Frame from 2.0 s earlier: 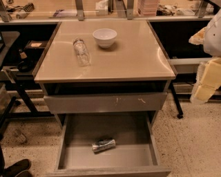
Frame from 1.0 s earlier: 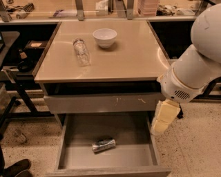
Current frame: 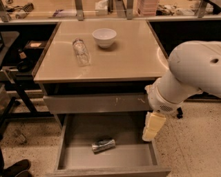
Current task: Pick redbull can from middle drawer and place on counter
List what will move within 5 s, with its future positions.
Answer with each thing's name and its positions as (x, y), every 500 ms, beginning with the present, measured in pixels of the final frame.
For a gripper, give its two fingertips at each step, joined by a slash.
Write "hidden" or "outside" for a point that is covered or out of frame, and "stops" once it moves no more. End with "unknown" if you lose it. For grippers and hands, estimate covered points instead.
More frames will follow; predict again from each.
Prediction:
robot gripper with yellow fingers: (145, 140)/(145, 88) (143, 141)/(142, 91) (137, 146)/(135, 96) (129, 151)/(125, 106) (126, 152)/(123, 108) (119, 153)/(116, 111) (116, 155)/(113, 114) (115, 155)/(111, 116) (113, 156)/(109, 118) (112, 157)/(108, 119) (112, 157)/(107, 121)

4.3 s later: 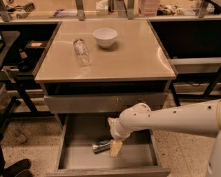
robot gripper with yellow fingers: (113, 157)/(108, 119) (112, 157)/(108, 120) (112, 158)/(108, 122) (112, 159)/(109, 124) (112, 159)/(108, 124) (108, 159)/(103, 125) (106, 160)/(101, 126) (106, 160)/(101, 127) (107, 160)/(101, 128) (104, 154)/(101, 134) (103, 152)/(101, 137)

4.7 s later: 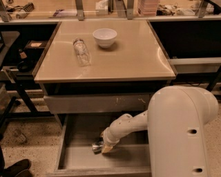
redbull can: (104, 145) (103, 146) (103, 146) (105, 146) (108, 146) (113, 145) (119, 144) (123, 143) (126, 140) (126, 140) (126, 135)
robot gripper with yellow fingers: (103, 152)/(101, 136) (103, 152)/(101, 137) (103, 152)/(101, 139) (104, 152)/(102, 140) (108, 152)/(106, 140) (112, 151)/(111, 139) (117, 150)/(116, 138) (121, 148)/(121, 137) (123, 146)/(124, 134) (124, 146)/(124, 134) (123, 142)/(124, 129)

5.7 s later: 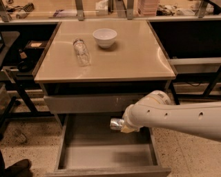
redbull can: (125, 125) (128, 119) (131, 111) (133, 108) (135, 103) (137, 92) (139, 78) (138, 74) (139, 66) (139, 58) (136, 55)
robot gripper with yellow fingers: (123, 132)/(123, 119) (125, 125)/(126, 112) (128, 118)/(129, 105) (130, 115)/(131, 101) (131, 110)/(132, 96) (134, 100)/(135, 86) (136, 87)/(137, 72) (135, 83)/(136, 67) (136, 74)/(137, 59) (136, 66)/(137, 52) (134, 63)/(135, 49)

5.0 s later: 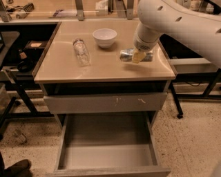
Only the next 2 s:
redbull can: (136, 55) (133, 56) (130, 57) (127, 57) (127, 55)
robot gripper with yellow fingers: (134, 63)/(135, 49) (131, 63)/(132, 50) (128, 64)/(129, 51) (126, 64)/(127, 51) (126, 62)/(127, 49)

